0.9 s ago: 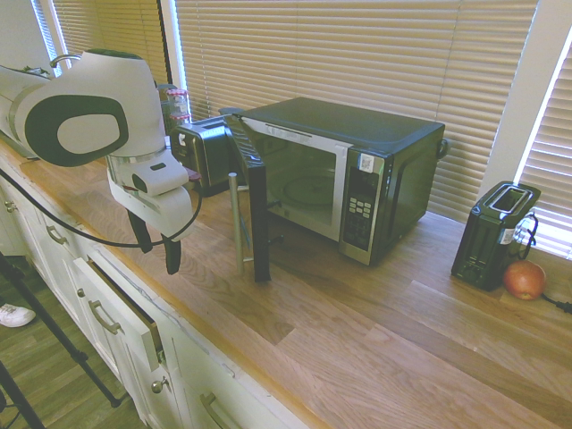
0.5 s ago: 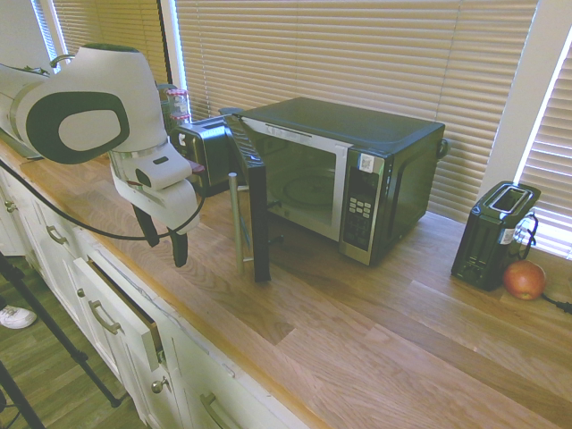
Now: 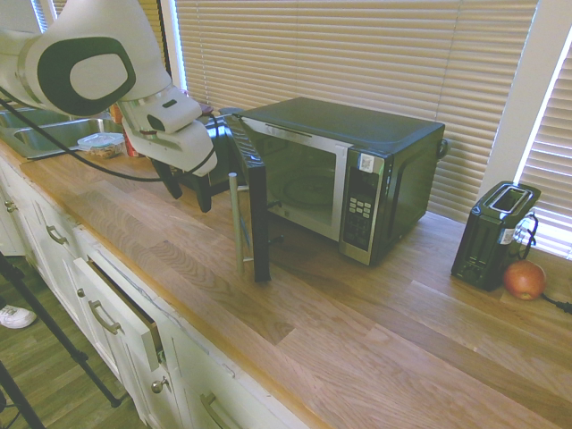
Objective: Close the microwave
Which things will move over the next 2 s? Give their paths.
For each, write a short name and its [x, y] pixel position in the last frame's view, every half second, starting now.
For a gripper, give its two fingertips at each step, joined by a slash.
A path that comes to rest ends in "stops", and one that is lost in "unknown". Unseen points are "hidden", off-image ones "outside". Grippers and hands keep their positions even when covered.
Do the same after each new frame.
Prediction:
black microwave door with silver handle: [246, 194] [252, 193] [271, 187] [281, 183] [284, 182]
gripper: [205, 206]/[180, 194] [240, 180]/[215, 171] [285, 177]/[260, 167] [304, 178]/[279, 168] [274, 194]/[249, 182]

